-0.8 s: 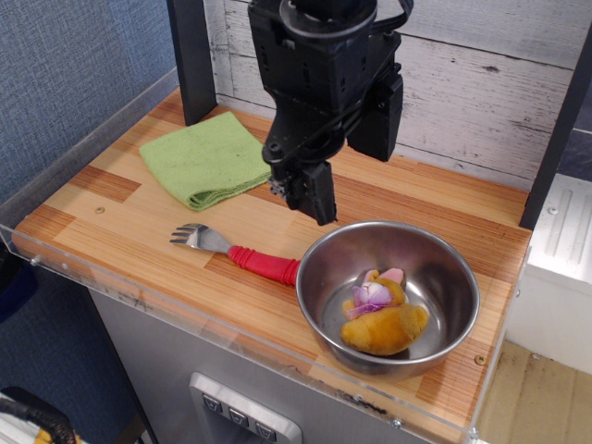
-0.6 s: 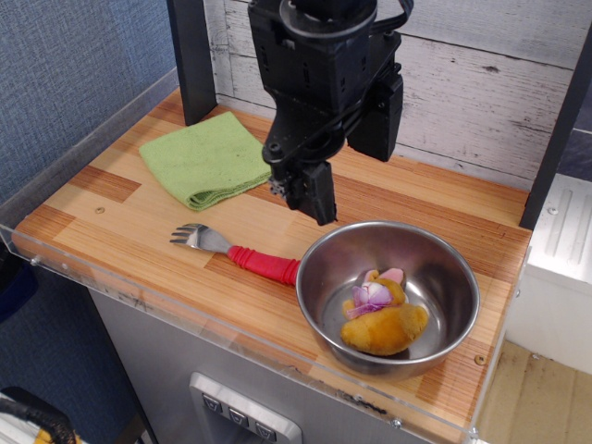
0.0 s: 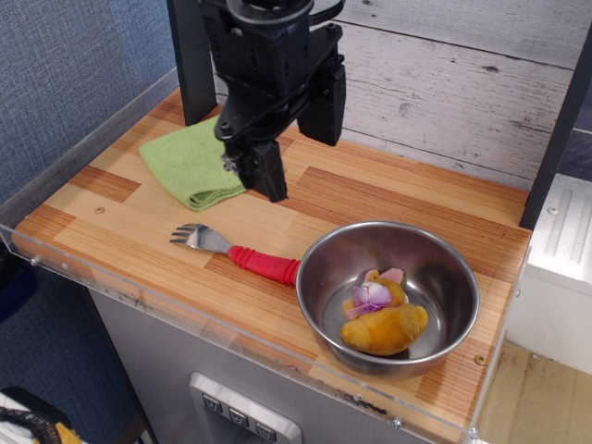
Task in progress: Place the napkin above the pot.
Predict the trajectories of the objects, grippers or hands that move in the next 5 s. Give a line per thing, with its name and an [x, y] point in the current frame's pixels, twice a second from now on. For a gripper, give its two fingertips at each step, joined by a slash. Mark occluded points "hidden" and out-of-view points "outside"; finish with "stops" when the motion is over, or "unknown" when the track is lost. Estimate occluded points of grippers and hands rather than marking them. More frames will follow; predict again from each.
green folded napkin: [212, 160] [212, 160] [212, 160] [212, 160] [212, 160] [212, 160] [212, 160] [251, 162] [303, 168] [386, 181] [434, 198]
black robot gripper: [277, 199]/[326, 143] [248, 176]/[286, 123] [215, 160]/[244, 113] [187, 159]/[209, 119] [186, 167]/[207, 129] [190, 175]/[211, 139] [194, 182]/[215, 148] [231, 185]/[252, 150] [282, 191]/[304, 155] [361, 206]/[389, 171] [405, 225]/[438, 191]

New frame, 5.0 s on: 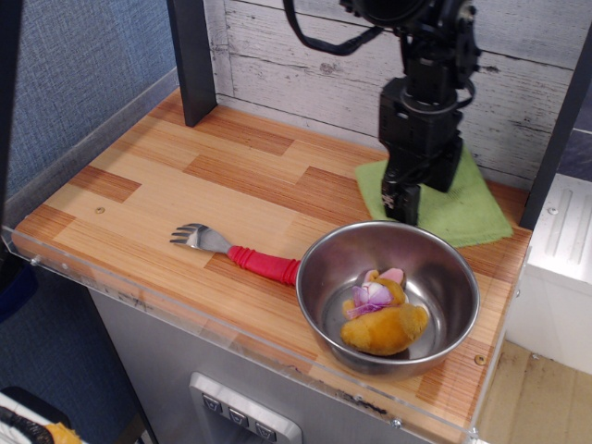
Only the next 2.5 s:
black robot gripper: [405, 225]/[438, 191] [406, 229]/[442, 195] [405, 200]/[441, 164] [413, 167]/[449, 126] [415, 161]/[451, 119] [414, 161]/[450, 119]

